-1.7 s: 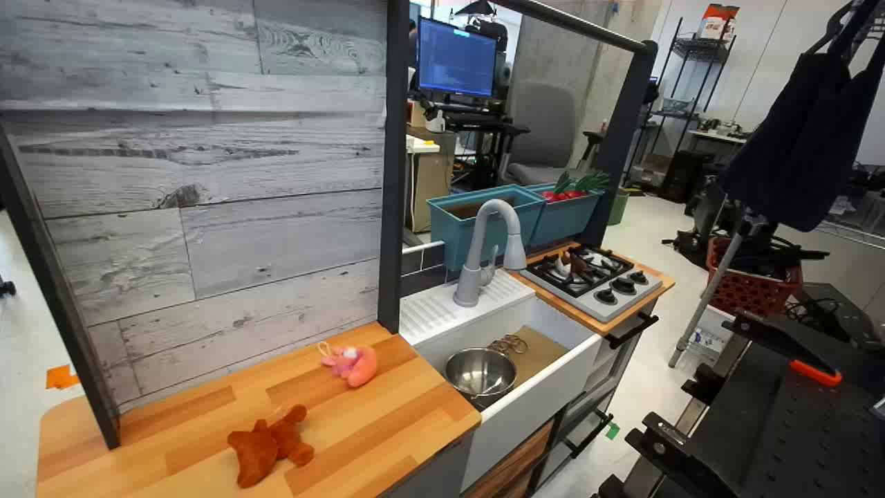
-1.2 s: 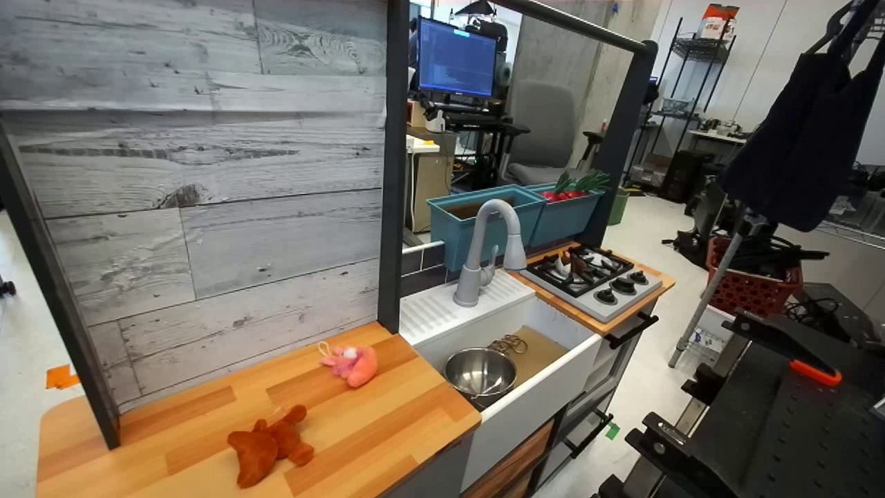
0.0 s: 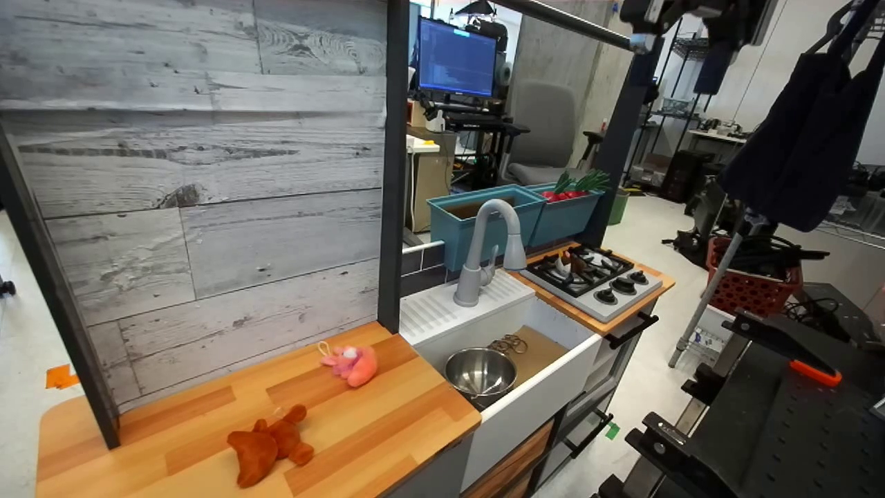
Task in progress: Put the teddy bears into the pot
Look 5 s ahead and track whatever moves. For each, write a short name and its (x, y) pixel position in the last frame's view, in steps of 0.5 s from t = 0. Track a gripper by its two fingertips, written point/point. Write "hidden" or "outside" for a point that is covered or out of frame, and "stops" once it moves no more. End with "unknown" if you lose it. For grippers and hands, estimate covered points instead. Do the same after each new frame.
pink plush toy: (353, 365) (353, 365) (353, 365) (353, 365) (353, 365) (353, 365) (353, 365) (353, 365) (353, 365) (355, 364) (375, 351)
gripper: (701, 94)/(639, 89) (679, 100)/(618, 94) (568, 190)/(502, 185) (505, 302)/(439, 316) (496, 313)/(435, 336) (503, 288)/(453, 301) (496, 292)/(446, 305) (426, 312)/(372, 333) (397, 343)/(340, 362) (379, 348)/(337, 360) (373, 351)/(362, 354)

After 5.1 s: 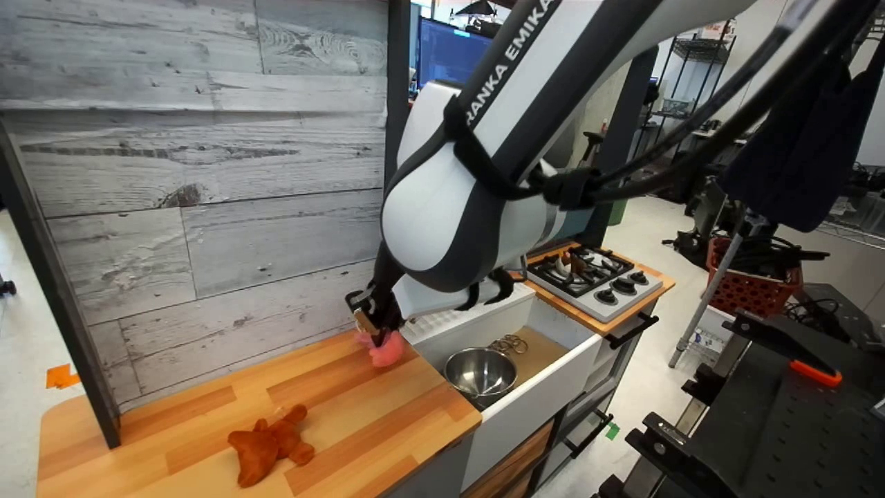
pink plush toy: (383, 346) (471, 321) (491, 352) (493, 370) (486, 375) stops
orange-brown teddy bear: (270, 444) (270, 444) (270, 444) (270, 444) (270, 444) (270, 444) (270, 444) (270, 444) (266, 445) (256, 411) (339, 328)
gripper: (385, 339)/(376, 341) (473, 311)/(468, 314) (499, 355)/(493, 358) (498, 346)/(471, 360) (472, 311)/(423, 335) (392, 321)/(324, 343) (394, 332)/(327, 356) (328, 396)/(248, 439) (293, 442)/(240, 474) (260, 436)/(250, 442) (327, 332)/(321, 335)

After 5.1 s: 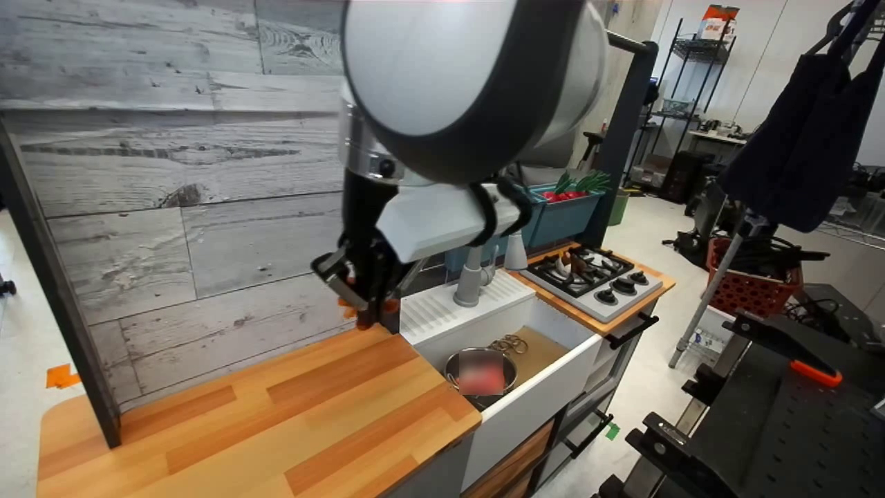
orange-brown teddy bear: (366, 304) (474, 315) (493, 340) (460, 369) stops
gripper: (369, 317)/(364, 319) (484, 323)/(479, 325) (505, 339)/(493, 343) (501, 329)/(460, 342) (547, 264)/(495, 276) (604, 239)/(552, 242) (602, 237)/(551, 239) (638, 209)/(591, 215) (632, 211)/(591, 222) (621, 231)/(579, 233) (614, 243)/(570, 241)

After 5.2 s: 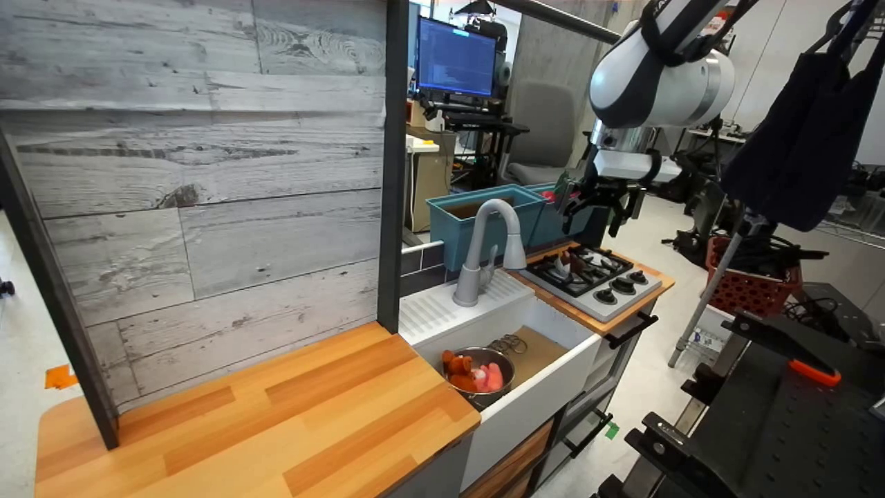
dark brown plush toy: (574, 264) (574, 264) (574, 264) (574, 264) (571, 259) (569, 254) (556, 290) (542, 330) (528, 369) (509, 361) (497, 360)
gripper: (611, 236)/(568, 234) (630, 247)/(589, 251) (608, 255)/(570, 259) (584, 263)/(548, 264) (568, 270)/(553, 269) (559, 271)/(554, 271) (575, 256)/(571, 256) (571, 290)/(567, 290) (522, 366)/(517, 369) (494, 345)/(490, 348) (501, 335)/(485, 345)

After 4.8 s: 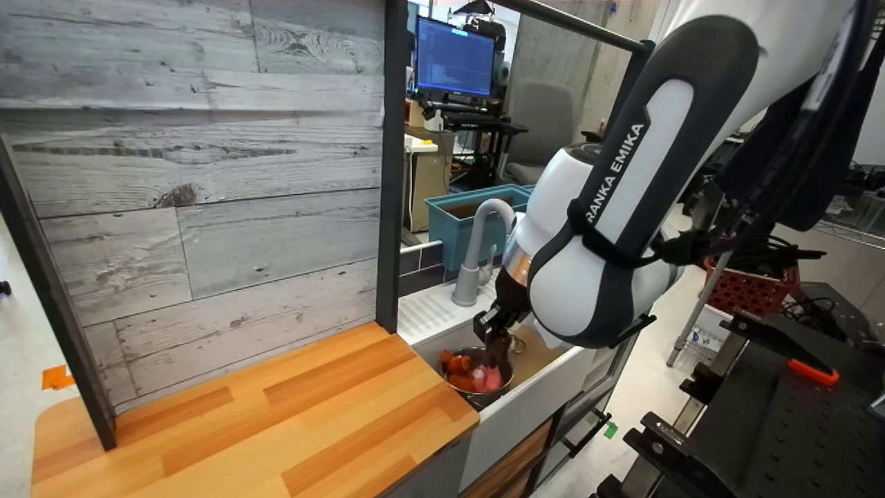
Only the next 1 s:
gripper: (496, 336)/(489, 341) (507, 318)/(479, 333) (563, 269)/(523, 281)

